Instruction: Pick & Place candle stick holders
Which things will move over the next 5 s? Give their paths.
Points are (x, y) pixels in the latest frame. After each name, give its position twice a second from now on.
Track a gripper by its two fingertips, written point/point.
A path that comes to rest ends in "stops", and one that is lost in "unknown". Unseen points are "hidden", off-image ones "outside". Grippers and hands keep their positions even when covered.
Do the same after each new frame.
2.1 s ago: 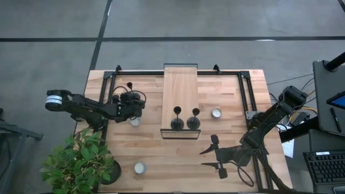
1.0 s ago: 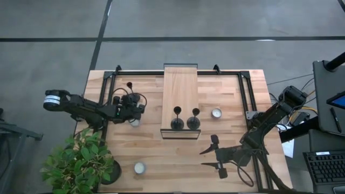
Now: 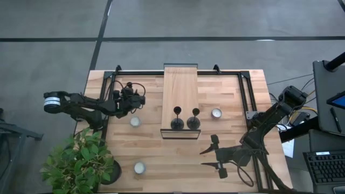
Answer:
black candlestick holder: (133, 93) (136, 93) (145, 93) (152, 97) (157, 107) (162, 117) (165, 121) stops
robot's left gripper: (132, 88)/(136, 89) (137, 87)/(137, 87) (148, 89)/(148, 89) (159, 97)/(159, 97) (167, 113)/(167, 113) (167, 117)/(167, 117) (169, 119)/(169, 119) (171, 119)/(171, 120) (172, 119)/(172, 120) (170, 117)/(171, 121) (169, 118)/(170, 124)

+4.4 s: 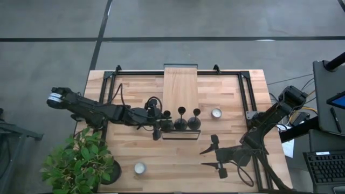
robot's left gripper: (171, 117)/(172, 120) (169, 117)/(171, 122) (164, 118)/(165, 124) (153, 112)/(156, 117) (150, 106)/(154, 110) (156, 106)/(159, 111) (158, 109)/(161, 114) stops
robot's right gripper: (201, 163)/(199, 155) (201, 163)/(199, 155) (201, 163)/(199, 154) (203, 149)/(204, 141) (214, 124)/(218, 119) (217, 109)/(222, 106) (219, 107)/(224, 103) (218, 109)/(223, 105) (219, 110)/(222, 107) (220, 110)/(221, 109) (218, 110)/(218, 110)

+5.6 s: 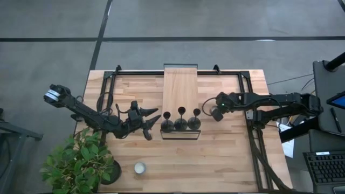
white tealight candle: (215, 111) (211, 95) (202, 83) (196, 77) (193, 75) stops
robot's left gripper: (158, 109)/(161, 114) (158, 109)/(161, 114) (158, 109)/(161, 114) (158, 109)/(161, 114) (158, 109)/(161, 114) (158, 109)/(161, 114) (158, 109)/(161, 114) (158, 109)/(161, 115) (156, 108)/(160, 114) (155, 118)/(157, 123) (145, 126)/(147, 132)
robot's right gripper: (217, 108)/(217, 108) (215, 93)/(215, 93) (204, 79)/(204, 79) (198, 73)/(198, 73) (194, 71)/(194, 71) (194, 70)/(194, 70) (193, 71)/(193, 70) (197, 69)/(198, 67) (203, 74)/(204, 73) (210, 91)/(210, 91) (212, 108)/(212, 108)

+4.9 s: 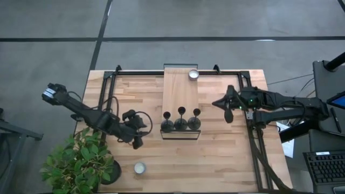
white tealight candle: hidden hidden hidden (135, 122) (135, 122) (136, 121) (138, 111) (140, 101) (148, 89) (163, 76) (167, 72)
robot's left gripper: (147, 126)/(148, 131) (138, 125)/(140, 130) (136, 123)/(138, 128) (134, 123)/(135, 128) (134, 123)/(135, 127) (136, 126)/(137, 129) (137, 126)/(137, 126) (143, 112)/(143, 112) (152, 89)/(152, 89) (166, 78)/(166, 78) (171, 75)/(171, 75)
robot's right gripper: (212, 104)/(212, 104) (212, 118)/(212, 118) (211, 121)/(211, 121) (211, 121)/(211, 121) (211, 121)/(211, 121) (209, 123)/(209, 123) stops

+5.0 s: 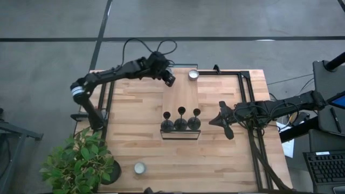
white tealight candle: (140, 168) (140, 168) (140, 168) (140, 168) (140, 168) (140, 168) (140, 168) (140, 168) hidden hidden (141, 121)
robot's left gripper: (171, 75)/(171, 75) (173, 74)/(173, 74) (173, 74)/(174, 75) (160, 85)/(162, 87) (147, 126)/(148, 128) (143, 152)/(144, 154) (141, 159)/(141, 162) (140, 161)/(140, 164) (140, 161)/(140, 162) (137, 144)/(137, 144) (138, 115)/(138, 115)

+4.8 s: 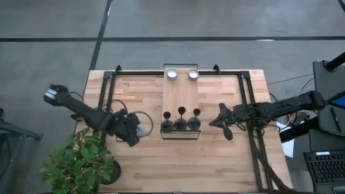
white tealight candle: (140, 133) (144, 105) (155, 83) (168, 83) (173, 86) (174, 86) (174, 87) (175, 85) (177, 83) (179, 81) (180, 80)
robot's left gripper: (137, 128)/(137, 128) (138, 98)/(138, 98) (150, 80)/(150, 80) (165, 80)/(165, 80) (168, 83)/(168, 83) (168, 82)/(169, 83) (167, 83)/(167, 84) (169, 94)/(169, 94) (172, 88)/(172, 88) (174, 86)/(175, 86) (173, 83)/(173, 83)

